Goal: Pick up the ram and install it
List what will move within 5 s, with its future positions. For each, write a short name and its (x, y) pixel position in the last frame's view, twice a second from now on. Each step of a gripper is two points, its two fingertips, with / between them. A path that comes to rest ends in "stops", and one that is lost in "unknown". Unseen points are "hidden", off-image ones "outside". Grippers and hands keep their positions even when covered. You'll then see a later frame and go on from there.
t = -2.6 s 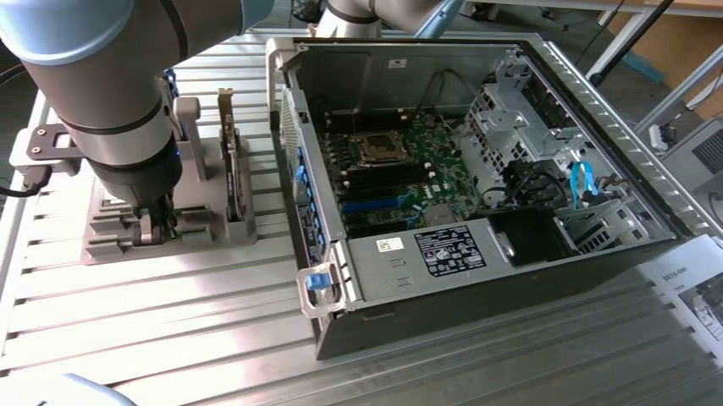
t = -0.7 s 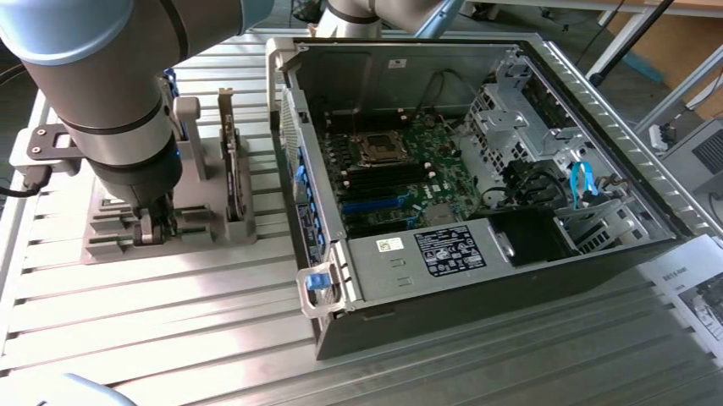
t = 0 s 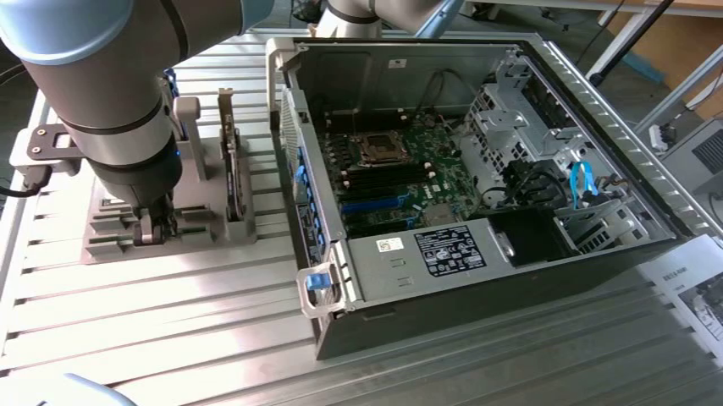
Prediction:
green RAM stick: (148, 240) (148, 240) (148, 240) (147, 238) (146, 235) (144, 232) (143, 228) (141, 224) (138, 219) (136, 215) (134, 211)
black robot gripper: (165, 238)/(165, 235) (165, 238)/(165, 235) (165, 237)/(165, 234) (164, 235)/(164, 232) (163, 232)/(163, 229) (162, 229)/(162, 226) (161, 226)/(161, 222) (159, 221)/(159, 218) (158, 217)/(158, 214) (156, 213)/(156, 209) (154, 208)/(154, 205)

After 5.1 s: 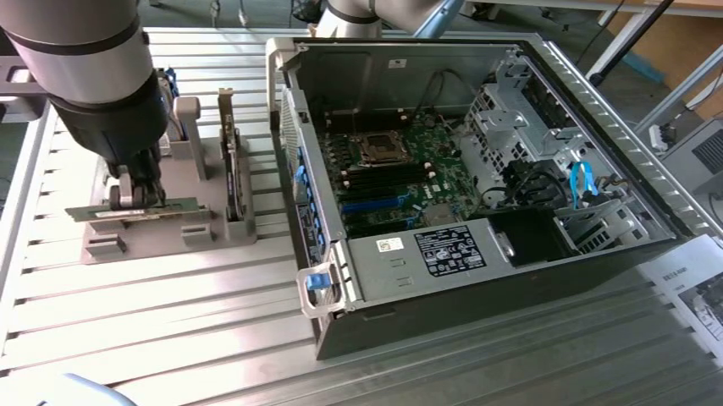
green RAM stick: (133, 210) (131, 206) (129, 202) (128, 198) (125, 195) (123, 192) (121, 189) (119, 185) (117, 181) (115, 178) (113, 174)
black robot gripper: (154, 208)/(154, 204) (152, 203)/(152, 200) (151, 200)/(151, 196) (149, 196)/(149, 193) (148, 193)/(148, 190) (146, 190)/(146, 186) (145, 186)/(145, 182) (142, 182)/(142, 178) (141, 178)/(141, 175) (140, 174)/(140, 171) (138, 171)/(138, 168)

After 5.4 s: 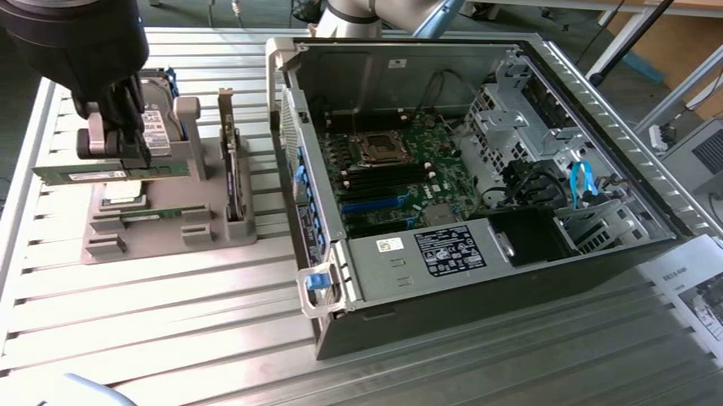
green RAM stick: (112, 171) (109, 167) (106, 163) (104, 158) (102, 153) (99, 149) (97, 146) (95, 142) (93, 138) (91, 135) (96, 133)
black robot gripper: (137, 168)/(137, 165) (134, 163)/(134, 160) (132, 158)/(132, 155) (130, 153)/(130, 150) (128, 149)/(128, 146) (126, 145)/(126, 141) (124, 141)/(125, 137) (123, 137)/(123, 134) (121, 133)/(122, 130) (119, 129)/(120, 126) (124, 127)/(125, 124)

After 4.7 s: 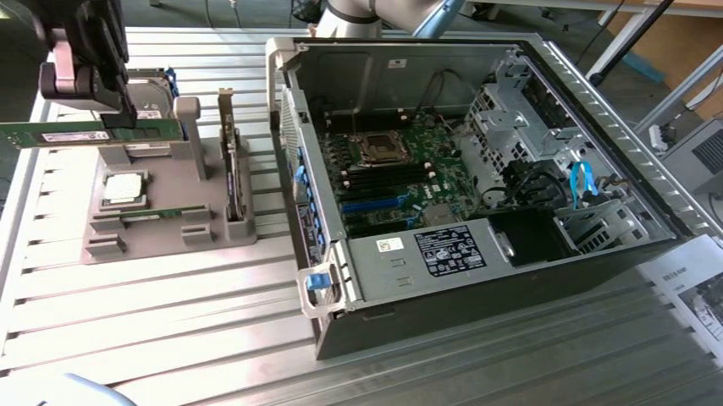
green RAM stick: (90, 133) (100, 132) (109, 132) (117, 131) (128, 131) (137, 130) (145, 130) (155, 129) (164, 128) (173, 127) (182, 126)
black robot gripper: (119, 127)/(120, 124) (128, 127)/(129, 123) (136, 126)/(138, 122) (146, 125)/(147, 122) (155, 124)/(157, 121) (165, 124)/(166, 121) (173, 124)/(175, 121) (182, 123)/(183, 120) (191, 123)/(192, 120) (201, 123)/(201, 119) (209, 122)/(209, 119)

